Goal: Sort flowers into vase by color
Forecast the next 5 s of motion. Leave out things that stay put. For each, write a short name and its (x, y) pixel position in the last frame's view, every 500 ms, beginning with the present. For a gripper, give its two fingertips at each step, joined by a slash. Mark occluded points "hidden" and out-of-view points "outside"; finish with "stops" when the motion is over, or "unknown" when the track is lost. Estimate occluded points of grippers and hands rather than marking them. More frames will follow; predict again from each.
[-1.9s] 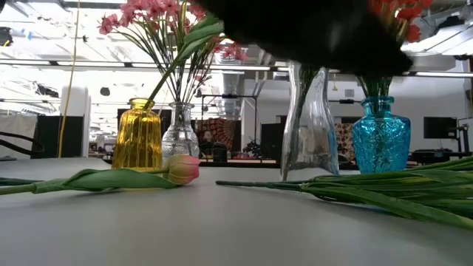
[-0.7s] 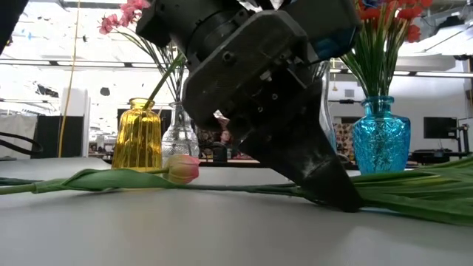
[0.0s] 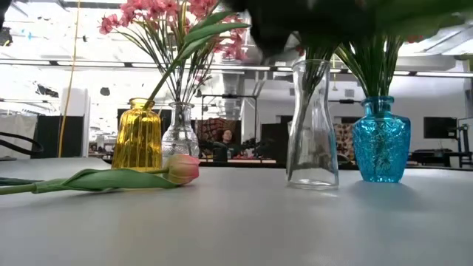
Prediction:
blue flower bunch with long green leaves: (384, 15) hidden hidden hidden hidden hidden (325, 13) (322, 21) (320, 28) (319, 35) (316, 46)
robot's left gripper: (366, 31)/(366, 31) outside outside outside outside outside outside outside outside outside outside

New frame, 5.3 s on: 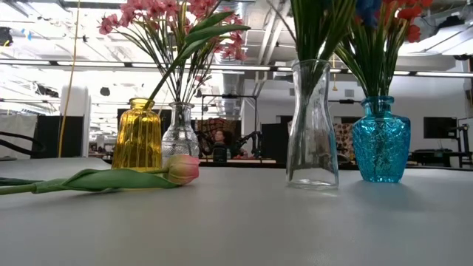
blue flower bunch with long green leaves: (314, 53) (313, 56) (313, 60) stops
pink tulip with green leaves: (107, 179) (107, 179) (107, 179) (107, 179) (112, 173) (143, 125) (78, 34) (53, 26) (102, 40) (148, 44) (171, 50)
robot's left gripper: outside outside (142, 105)/(145, 87) (143, 188)/(148, 197) (145, 191)/(146, 193) (174, 143)/(174, 143) outside outside outside outside outside

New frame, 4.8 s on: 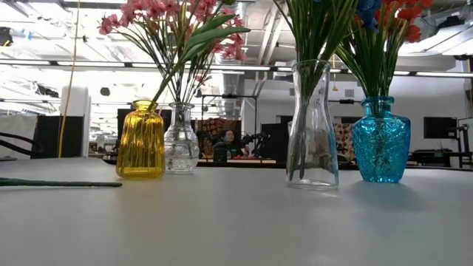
pink tulip with green leaves: (176, 46) (164, 56) (167, 64) (161, 64) (153, 66) stops
red flower bunch with dark green stem: (52, 183) (52, 183) (52, 183) (52, 183) (52, 183) (52, 183) (52, 183) (52, 183) (51, 183) (51, 183) (52, 170)
robot's left gripper: outside outside (188, 2)/outside outside outside outside outside outside outside outside outside

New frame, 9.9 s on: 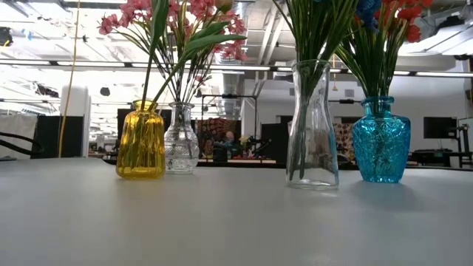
red flower bunch with dark green stem: hidden hidden hidden hidden hidden hidden hidden hidden hidden (384, 21) (382, 35)

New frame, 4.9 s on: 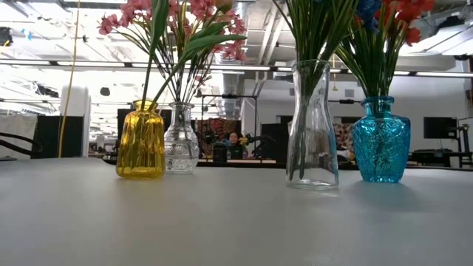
red flower bunch with dark green stem: (383, 33) (380, 40) (378, 47) (375, 54) (374, 59) (376, 67) stops
robot's right gripper: outside outside (385, 5)/(383, 7) (369, 22)/(368, 24) (363, 35)/(362, 37) (383, 50)/(381, 52) (389, 55)/(387, 57) (398, 62)/(396, 63) (402, 54)/(400, 55) stops

